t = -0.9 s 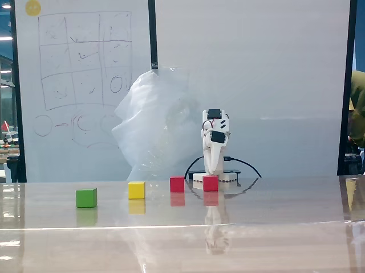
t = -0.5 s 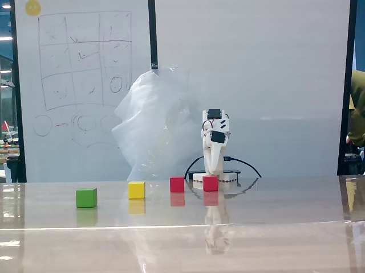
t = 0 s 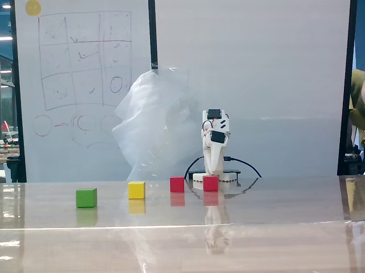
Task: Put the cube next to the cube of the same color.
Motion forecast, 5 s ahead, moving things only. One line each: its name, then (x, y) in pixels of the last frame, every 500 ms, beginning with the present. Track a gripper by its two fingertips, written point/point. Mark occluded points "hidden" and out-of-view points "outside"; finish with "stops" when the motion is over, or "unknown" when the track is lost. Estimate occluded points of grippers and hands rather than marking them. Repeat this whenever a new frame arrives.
gripper: (213, 173)/(212, 173) (213, 173)/(212, 173) (213, 173)/(212, 173) (213, 173)/(212, 173) (213, 163)/(212, 163) (212, 144)/(211, 144) (212, 147)/(211, 146) (213, 158)/(211, 157) (213, 173)/(211, 171) (211, 189)/(211, 186) (209, 185)/(210, 182)

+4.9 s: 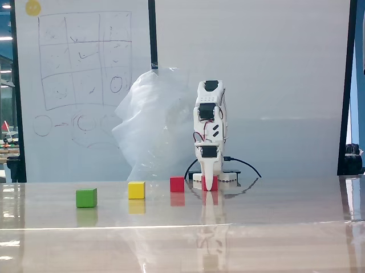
red cube: (210, 183) (212, 155) (184, 144) (159, 165) (156, 173) (154, 181) (152, 185) stops
gripper: (209, 191)/(210, 187) (212, 162)/(213, 159) (183, 150)/(186, 147) (156, 172)/(161, 169) (153, 180)/(159, 177) (150, 188)/(156, 185) (155, 187)/(161, 184) (175, 170)/(177, 168) (191, 172)/(192, 171) (208, 173)/(207, 173) (211, 173)/(210, 173)

